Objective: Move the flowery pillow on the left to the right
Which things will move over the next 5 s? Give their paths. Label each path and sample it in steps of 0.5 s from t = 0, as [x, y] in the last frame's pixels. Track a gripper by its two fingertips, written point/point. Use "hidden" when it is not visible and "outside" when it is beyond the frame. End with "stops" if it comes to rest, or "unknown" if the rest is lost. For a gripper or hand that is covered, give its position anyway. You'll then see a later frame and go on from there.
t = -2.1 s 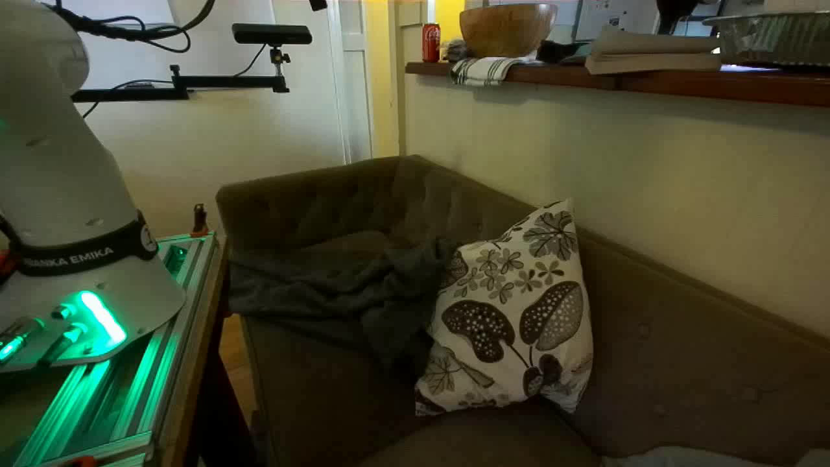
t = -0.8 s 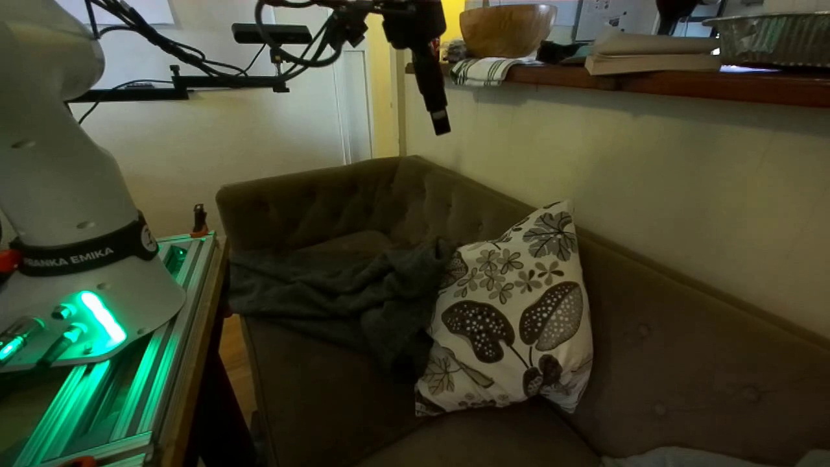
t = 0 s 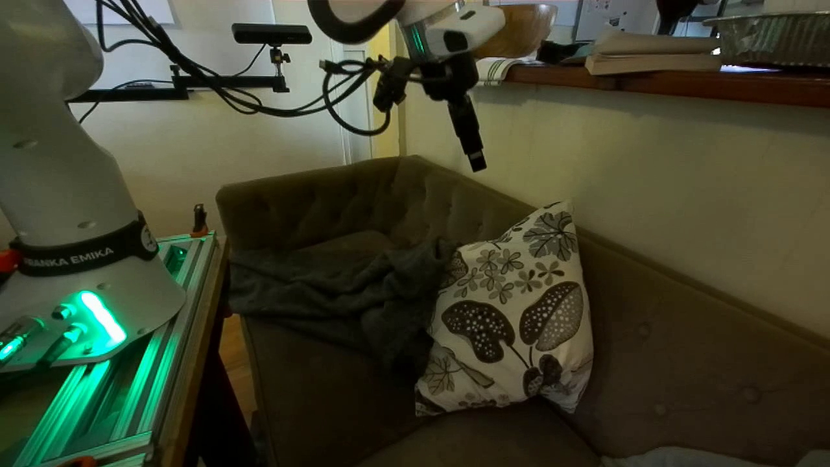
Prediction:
gripper: [479, 167]/[473, 144] [515, 202]/[506, 178] [533, 199]/[522, 177] [532, 215]/[521, 194] [538, 224]/[524, 206] [547, 237]/[541, 228] [543, 227]/[543, 227] [554, 202]/[553, 200] [566, 159]/[560, 144] [549, 199]/[543, 177] [540, 229]/[532, 209]

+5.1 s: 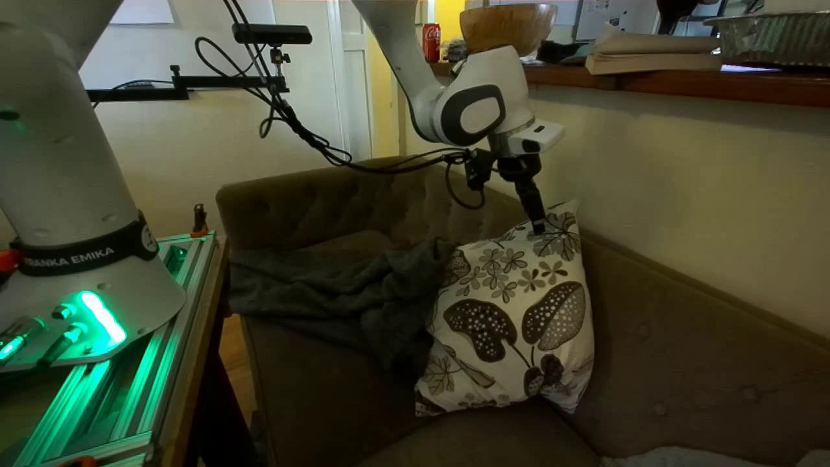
flowery pillow: [515, 319] [515, 319] [515, 319] [514, 318] [514, 315] [531, 308] [558, 301] [560, 314] [554, 346] [582, 395] [608, 408]
gripper: [540, 230]/[531, 210] [543, 230]/[531, 213] [542, 237]/[533, 225] [536, 233]/[534, 230] [537, 227]/[536, 225] [544, 199]/[544, 196] [568, 185]/[570, 181] [586, 203]/[589, 198] [572, 228]/[575, 224] [629, 312]/[636, 308] [677, 338]/[685, 335]

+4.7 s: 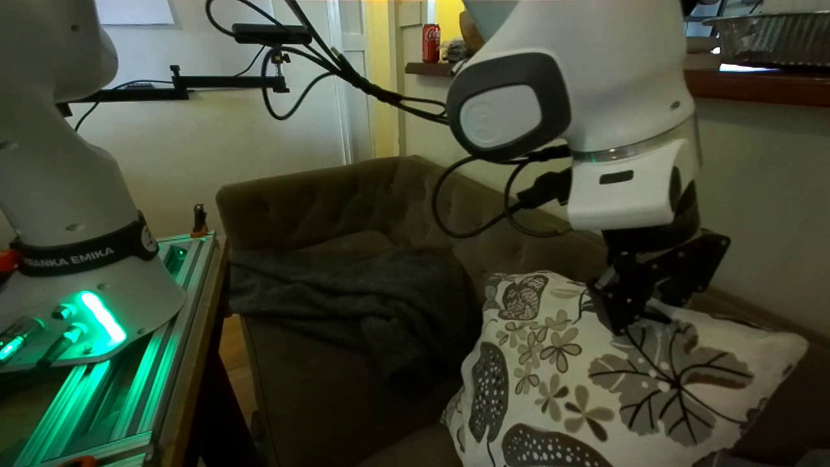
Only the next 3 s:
flowery pillow: [600, 407] [611, 408] [641, 401] [661, 408] [682, 415] stops
gripper: [664, 331]/[671, 328] [677, 339]/[685, 336] [726, 327]/[734, 324] [792, 314]/[801, 311] outside [808, 262]/outside [707, 210]/[759, 172]

